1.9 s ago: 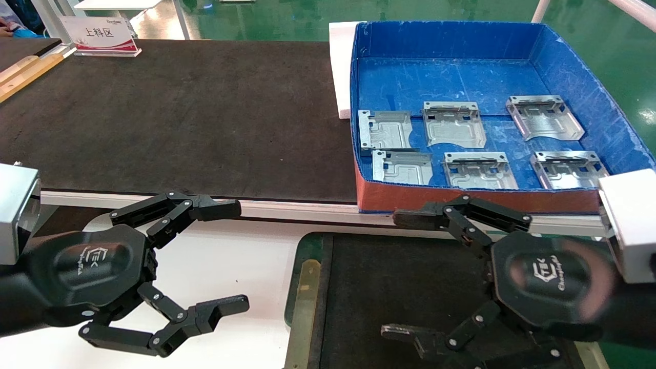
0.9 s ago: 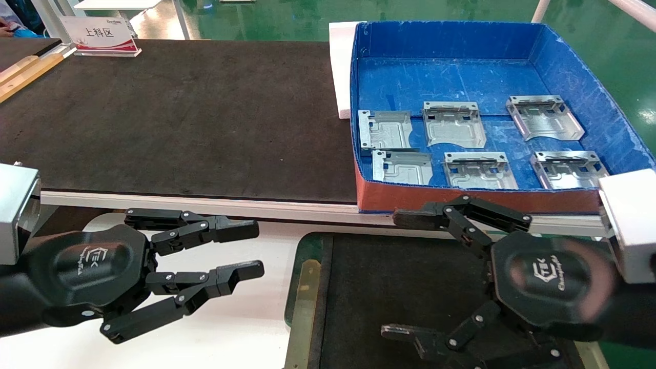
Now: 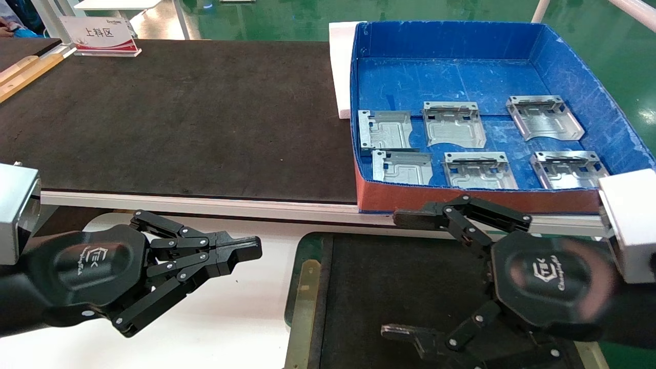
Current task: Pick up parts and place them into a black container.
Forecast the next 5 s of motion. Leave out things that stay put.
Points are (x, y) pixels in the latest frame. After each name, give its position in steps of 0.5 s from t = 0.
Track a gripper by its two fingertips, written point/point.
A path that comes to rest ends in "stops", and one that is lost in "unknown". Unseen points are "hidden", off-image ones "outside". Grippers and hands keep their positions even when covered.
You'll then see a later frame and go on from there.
robot's left gripper: (241, 246)/(240, 242) (241, 248)/(240, 241) (239, 259)/(237, 231) (232, 279)/(228, 217) (226, 289)/(222, 211) stops
robot's right gripper: (401, 325)/(405, 235) (401, 325)/(405, 236) (401, 304)/(408, 219) (413, 212)/(432, 153) (451, 131)/(480, 98) (483, 91)/(516, 76) (494, 91)/(529, 83) (507, 109)/(543, 104) (506, 116)/(543, 112) (503, 123)/(540, 119) (505, 122)/(535, 118)

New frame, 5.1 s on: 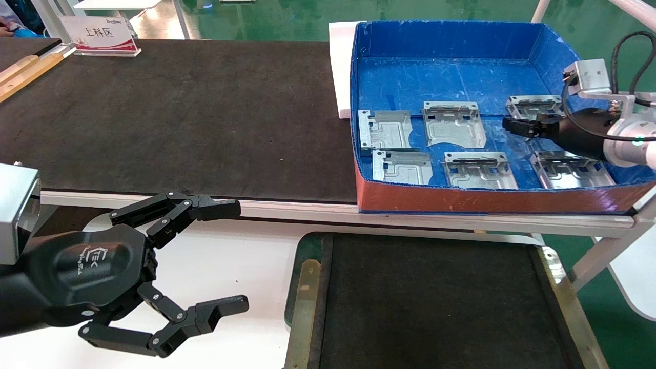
silver metal bracket: (545, 117) (544, 117) (543, 115) (539, 88) (503, 80) (460, 93) (404, 163) (368, 271) (379, 333) (377, 311) (366, 295)
robot's right gripper: (506, 121)/(533, 118) (511, 121)/(522, 119) (515, 120)/(518, 119) (511, 94)/(512, 93) (486, 82)/(487, 81) (452, 105)/(453, 103) (399, 183)/(400, 180) (368, 311)/(369, 307) outside/(374, 368) (368, 338)/(369, 335) (355, 319)/(355, 317)

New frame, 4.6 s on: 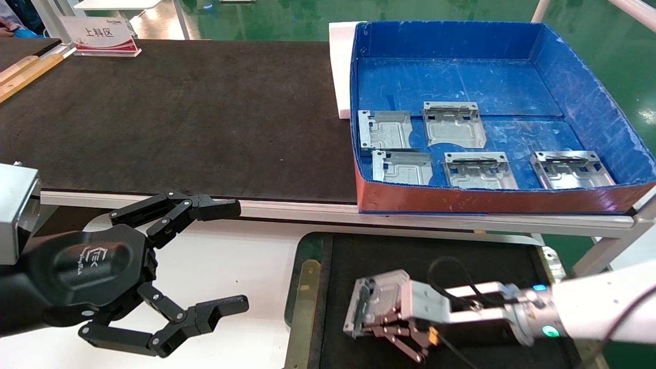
silver metal bracket: (376, 302) (363, 293) (357, 287) (360, 283) (362, 279) (360, 278) (358, 280) stops
robot's right gripper: (365, 331)/(365, 329) (354, 319)/(354, 316) (360, 318)/(360, 316) (365, 312)/(365, 310) (362, 305)/(362, 303) (361, 305)/(361, 303) (357, 306)/(357, 304) (359, 306)/(358, 302) (361, 296)/(361, 278) (375, 287)/(373, 235) (379, 295)/(378, 226)

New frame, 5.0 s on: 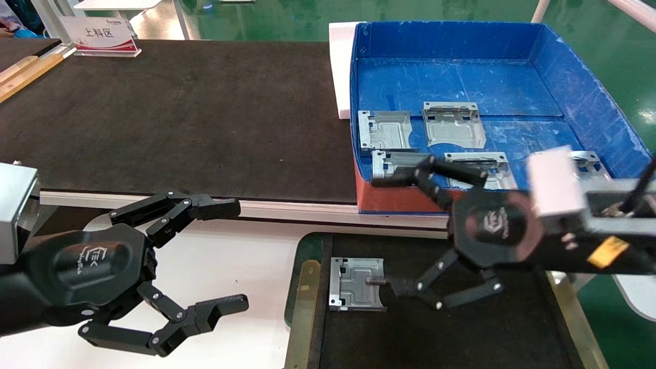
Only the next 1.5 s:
robot's right gripper: (379, 295)/(378, 226) (381, 301)/(382, 226) (386, 307)/(389, 227) (394, 316)/(398, 231)

